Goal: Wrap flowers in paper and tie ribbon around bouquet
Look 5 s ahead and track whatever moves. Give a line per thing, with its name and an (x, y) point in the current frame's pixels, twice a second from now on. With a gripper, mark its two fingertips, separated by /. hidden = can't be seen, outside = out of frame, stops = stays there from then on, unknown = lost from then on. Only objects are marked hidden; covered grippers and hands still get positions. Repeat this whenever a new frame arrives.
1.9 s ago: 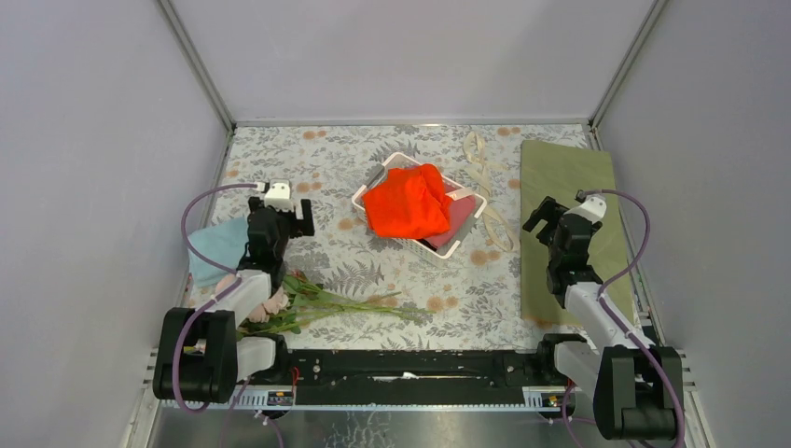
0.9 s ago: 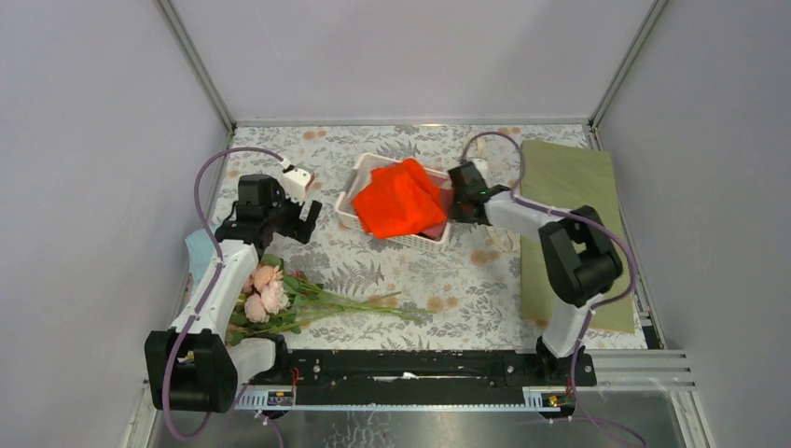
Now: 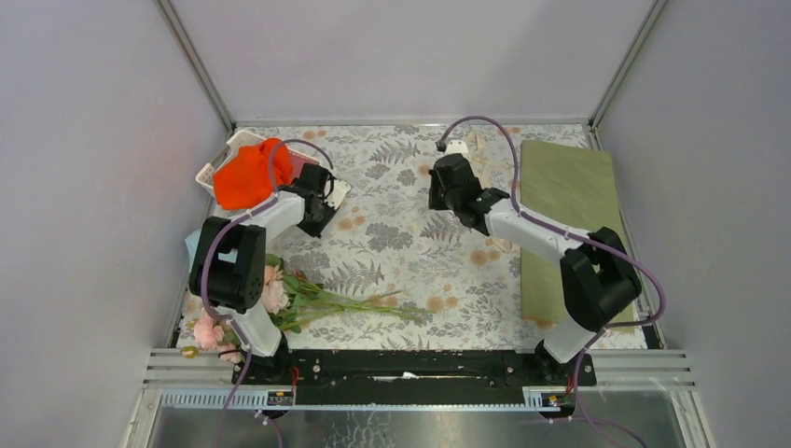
white basket holding orange and red cloths: (257, 176) (257, 176) (256, 158) (252, 144) (253, 134) stops
green and peach wrapping paper: (572, 234) (572, 234) (572, 234) (572, 234) (572, 234) (572, 234) (572, 234) (572, 234) (591, 239) (569, 223) (448, 178)
robot's left gripper: (314, 232)/(314, 232) (268, 235)/(268, 235) (272, 208)/(272, 208) (245, 189)/(245, 189) (223, 166)/(223, 166) (231, 179)/(233, 179) (251, 195)/(277, 204) (262, 204)/(287, 212) stops
robot's right gripper: (431, 195)/(431, 195) (436, 204)/(436, 204) (443, 208)/(443, 208) (453, 208)/(453, 208) (479, 202)/(479, 202) (516, 192)/(516, 192) (520, 188)/(541, 192) (519, 194)/(539, 193) (546, 198)/(550, 197) (543, 170)/(543, 170) (389, 177)/(389, 177)

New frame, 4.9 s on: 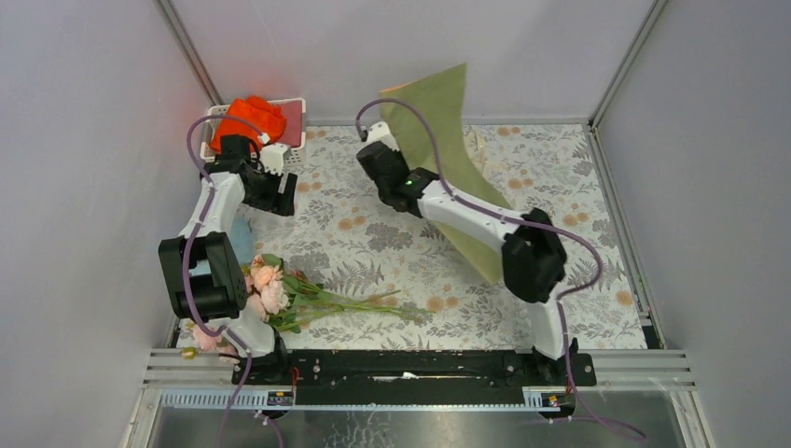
green and peach wrapping paper: (451, 173) (428, 205) (420, 209) (418, 205) (418, 205) (415, 197) (407, 184) (399, 171) (394, 165) stops
cream ribbon: (484, 194) (484, 194) (484, 194) (484, 194) (484, 194) (484, 194) (485, 195) (487, 197) (503, 194) (523, 189) (523, 189)
robot's left gripper: (268, 204)/(293, 211) (271, 207)/(297, 215) (371, 230)/(383, 262) (436, 283)/(434, 319) (438, 280)/(437, 310) (431, 274)/(431, 297) (418, 259)/(420, 267) (403, 243)/(403, 243) (387, 221)/(387, 221) (382, 229)/(382, 229) (384, 230)/(384, 230)
robot's right gripper: (399, 169)/(399, 169) (357, 208)/(378, 199) (486, 227)/(506, 235) (492, 238)/(512, 246) (493, 240)/(512, 247) (493, 243)/(513, 250) (494, 185)/(513, 190) (481, 178)/(493, 180) (555, 193)/(555, 193) (489, 185)/(508, 190) (432, 241)/(447, 252)

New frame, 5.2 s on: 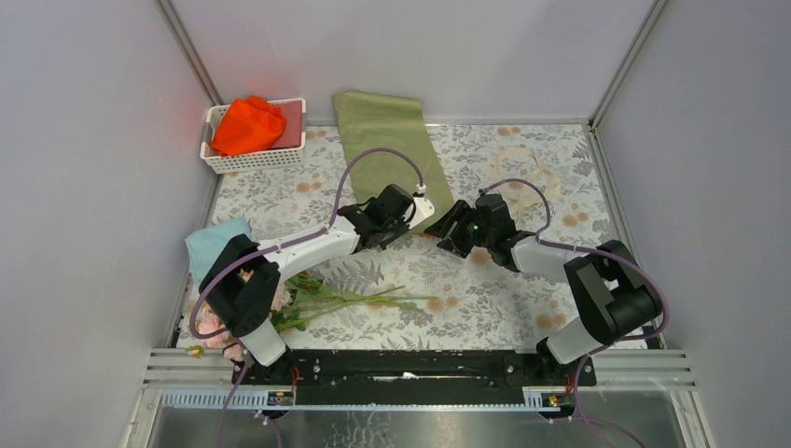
green and peach wrapping paper: (392, 166) (392, 166) (392, 166) (392, 166) (389, 166) (396, 167) (429, 171) (413, 194) (405, 204) stops
robot's left gripper: (385, 230)/(385, 230) (385, 232)/(385, 232) (385, 232)/(385, 232) (385, 233)/(385, 233) (386, 234)/(386, 234) (385, 240)/(385, 240) (362, 189)/(385, 213) (277, 175)/(308, 176) (319, 225)/(339, 221) (333, 233)/(345, 230) (332, 225)/(332, 225)
robot's right gripper: (425, 231)/(438, 243) (424, 227)/(434, 240) (425, 224)/(435, 237) (426, 220)/(436, 233) (428, 220)/(436, 235) (435, 225)/(435, 225) (467, 177)/(467, 177) (358, 248)/(358, 248) (342, 286)/(342, 286) (336, 293)/(342, 274) (425, 163)/(453, 154)

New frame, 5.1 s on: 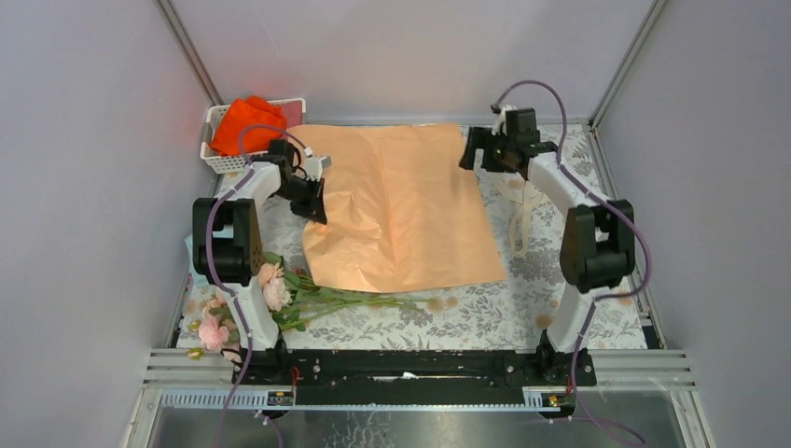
green and peach wrapping paper: (399, 207) (405, 203) (411, 200) (418, 197) (420, 203) (422, 210) stops
peach flower stem: (319, 291) (319, 291) (319, 291) (319, 291) (319, 291) (319, 291) (319, 291) (319, 291) (320, 288) (344, 259) (385, 209)
robot's left gripper: (326, 221)/(326, 221) (323, 202)/(323, 202) (314, 202)/(314, 202) (331, 181)/(331, 181) (318, 158)/(342, 175) (305, 166)/(332, 184) (248, 200)/(281, 211) (247, 213)/(281, 221) (250, 213)/(284, 221) (237, 198)/(273, 205) (202, 156)/(247, 163)
robot's right gripper: (458, 164)/(486, 166) (456, 191)/(479, 197) (449, 199)/(449, 200) (488, 214)/(488, 214) (503, 223)/(518, 236) (550, 188)/(565, 202) (398, 209)/(408, 202) (340, 300)/(343, 288) (344, 297)/(345, 295) (327, 279)/(327, 279) (386, 186)/(386, 186)

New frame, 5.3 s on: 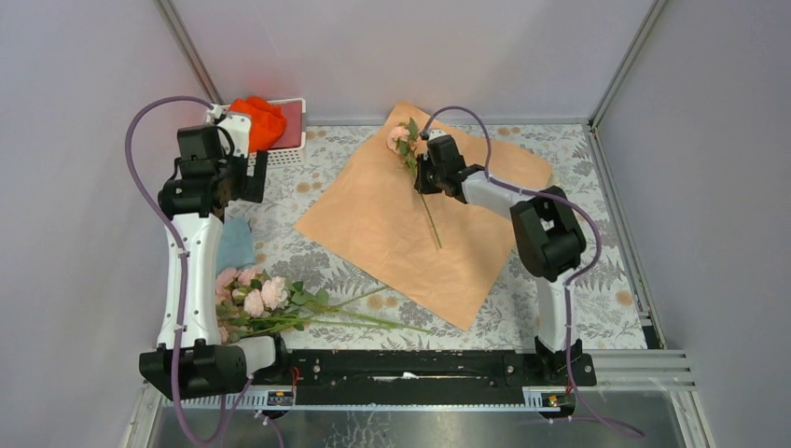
pale pink flower stem: (316, 307) (316, 307) (316, 307) (317, 300) (318, 298) (318, 297) (324, 283) (364, 228) (404, 173) (425, 152) (431, 159)
robot's left gripper: (213, 178)/(255, 185) (220, 188)/(260, 194) (224, 192)/(263, 199) (227, 193)/(266, 200) (229, 193)/(267, 200) (231, 194)/(269, 201) (233, 193)/(271, 201) (224, 185)/(264, 192) (210, 168)/(252, 176) (217, 179)/(257, 187) (229, 199)/(267, 207)
robot's right gripper: (416, 186)/(418, 186) (373, 223)/(387, 211) (341, 318)/(343, 311) (345, 308)/(347, 303) (339, 301)/(341, 295) (348, 300)/(350, 295) (344, 296)/(344, 295) (337, 279)/(337, 279) (418, 174)/(418, 173) (417, 181)/(431, 179) (353, 256)/(359, 245)

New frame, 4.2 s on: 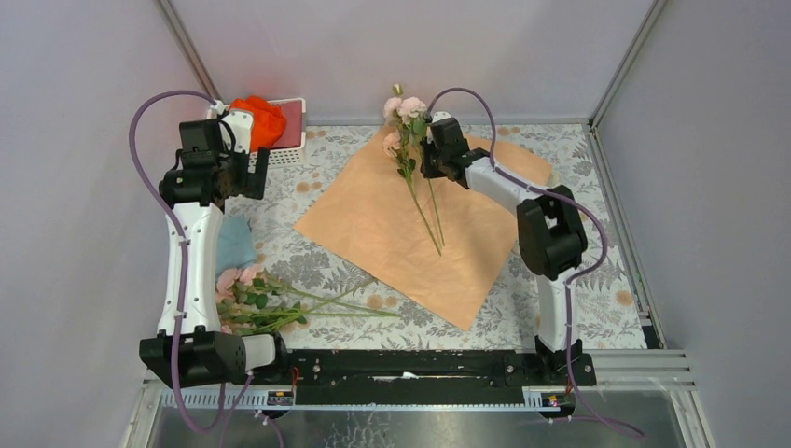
pale pink flower stem: (421, 149) (428, 155) (434, 162) (440, 168) stops
pink flower stem: (292, 292) (292, 292) (292, 292) (292, 292) (292, 292) (292, 292) (293, 293) (302, 264) (328, 207) (364, 196) (388, 189)
robot's left gripper: (215, 176)/(256, 184) (221, 182)/(260, 190) (236, 208)/(273, 215) (239, 211)/(276, 218) (243, 214)/(278, 221) (232, 214)/(270, 220) (231, 217)/(268, 223) (221, 202)/(260, 208) (201, 161)/(247, 169) (224, 194)/(264, 201) (226, 197)/(265, 204)
robot's right gripper: (423, 170)/(423, 170) (418, 189)/(431, 185) (334, 294)/(338, 282) (329, 305)/(333, 294) (328, 302)/(333, 291) (314, 301)/(317, 289) (308, 301)/(309, 298) (306, 295)/(306, 295) (383, 172)/(383, 172) (407, 182)/(424, 177) (322, 302)/(326, 286)

